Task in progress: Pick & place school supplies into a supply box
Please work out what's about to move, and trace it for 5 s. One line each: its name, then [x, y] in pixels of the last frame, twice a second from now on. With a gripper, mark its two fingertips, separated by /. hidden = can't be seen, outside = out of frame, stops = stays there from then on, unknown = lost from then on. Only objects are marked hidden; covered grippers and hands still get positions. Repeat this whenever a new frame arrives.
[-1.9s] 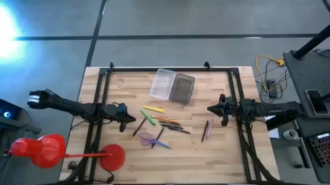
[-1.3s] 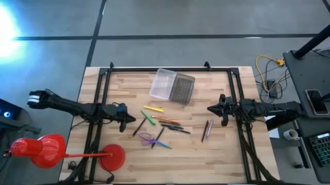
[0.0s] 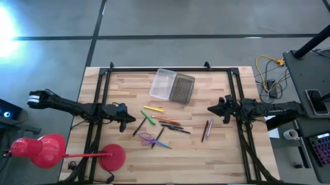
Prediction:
purple pen: [209, 129] [209, 129] [209, 129] [209, 129] [209, 129] [209, 129] [209, 129] [206, 119] [188, 95] [164, 84] [160, 86]
robot's left gripper: [136, 120]/[136, 120] [136, 120]/[136, 120] [136, 120]/[136, 120] [136, 120]/[136, 120] [136, 120]/[136, 120] [136, 120]/[136, 120] [137, 119]/[137, 119] [139, 117]/[139, 117] [141, 113]/[141, 113] stops
robot's right gripper: [207, 109]/[207, 109] [201, 117]/[201, 117] [214, 120]/[214, 120] [215, 127]/[215, 127] [213, 131]/[217, 131] [210, 128]/[215, 129] [211, 128]/[212, 128] [207, 117]/[208, 117] [183, 88]/[183, 88] [164, 82]/[165, 82] [165, 85]/[168, 86]

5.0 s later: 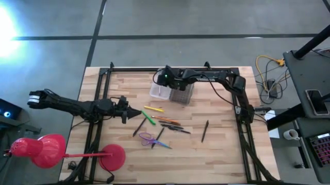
purple scissors: [153, 141] [153, 141] [153, 141] [153, 141] [153, 141] [153, 141] [153, 141] [155, 141] [159, 139] [162, 134] [164, 112]
black pen: [158, 138] [158, 138] [158, 138] hidden hidden hidden hidden hidden hidden hidden [164, 136]
robot's left gripper: [141, 112]/[141, 113] [141, 114]/[141, 114] [139, 127]/[139, 127] [135, 137]/[135, 138] [133, 142]/[133, 142] [133, 142]/[133, 142] [132, 141]/[132, 142] [133, 141]/[133, 142] [132, 141]/[132, 141] [133, 140]/[133, 140] [135, 133]/[135, 133]
robot's right gripper: [165, 85]/[168, 86] [165, 94]/[167, 91] [163, 118]/[164, 113] [153, 141]/[153, 136] [144, 145]/[144, 141] [146, 142]/[146, 137] [147, 141]/[148, 135] [146, 142]/[147, 137] [151, 139]/[152, 135] [155, 134]/[156, 132] [161, 97]/[163, 97]

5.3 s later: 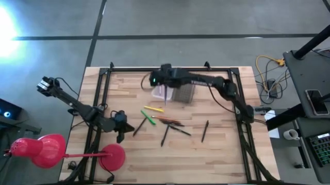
purple scissors: [166, 87] [164, 80] [166, 81] [166, 82] [166, 83] [165, 84] [164, 85] hidden [164, 85] stops
robot's left gripper: [134, 129]/[134, 129] [132, 122]/[132, 122] [132, 118]/[132, 118] stops
robot's right gripper: [163, 78]/[165, 77] [161, 72]/[162, 71] [163, 73]/[165, 73] [163, 72]/[165, 71] [162, 73]/[164, 72] [161, 78]/[164, 77] [163, 82]/[166, 81] [168, 105]/[170, 102] [194, 119]/[196, 118] [205, 132]/[209, 132] [202, 132]/[208, 134]

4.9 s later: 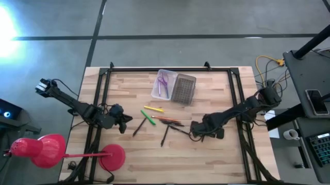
black pen: [205, 131] [206, 131] [207, 131] hidden [163, 87] stops
robot's left gripper: [132, 118]/[132, 118] [132, 118]/[132, 118] [132, 118]/[132, 118] [132, 118]/[132, 118] [133, 118]/[133, 118] [133, 118]/[133, 118] [133, 119]/[133, 119] [135, 114]/[136, 116] [137, 120]/[139, 123] [142, 124]/[145, 127] [144, 123]/[147, 125]
robot's right gripper: [201, 133]/[206, 134] [206, 131]/[209, 132] [204, 127]/[204, 127] [174, 97]/[174, 97] [163, 88]/[164, 89] [161, 87]/[165, 86] [169, 116]/[170, 112] [173, 119]/[175, 115] [185, 119]/[188, 115] [191, 123]/[195, 119] [201, 121]/[203, 117]

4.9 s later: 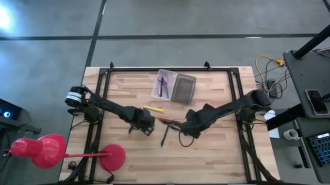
black pen: [134, 124] [134, 124] [138, 125] [140, 121] [161, 107] [168, 87] stops
green pen: [148, 118] [148, 118] [148, 118] [149, 117] [155, 117] stops
robot's left gripper: [142, 124]/[145, 127] [135, 118]/[139, 121] [135, 121]/[138, 123] [138, 122]/[138, 122] [164, 96]/[165, 96] [170, 85]/[171, 85] [168, 82]/[169, 82] [166, 84]/[168, 85] [160, 92]/[163, 95] [151, 98]/[153, 101] [147, 97]/[149, 100]
robot's right gripper: [199, 122]/[202, 118] [206, 118]/[209, 115] [203, 118]/[206, 115] [201, 115]/[205, 112] [200, 110]/[204, 109] [200, 110]/[203, 109] [200, 111]/[203, 110] [193, 117]/[195, 114] [180, 123]/[180, 121] [176, 126]/[176, 123] [171, 123]/[171, 120]

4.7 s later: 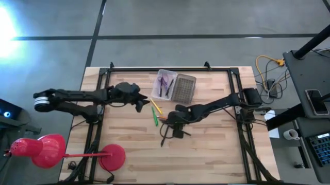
orange pen: [170, 119] [170, 119] [170, 119] [170, 119] [170, 119] [171, 119] [171, 116] [174, 90] [168, 84] [164, 86] [163, 86]
robot's right gripper: [172, 125]/[172, 122] [169, 122]/[169, 120] [168, 119]/[169, 117] [169, 120]/[170, 117] [171, 121]/[172, 119] [172, 118]/[172, 118] [170, 119]/[171, 119] [174, 88]/[175, 89] [165, 84]/[166, 84] [161, 85]/[164, 86] [165, 90]/[169, 88]

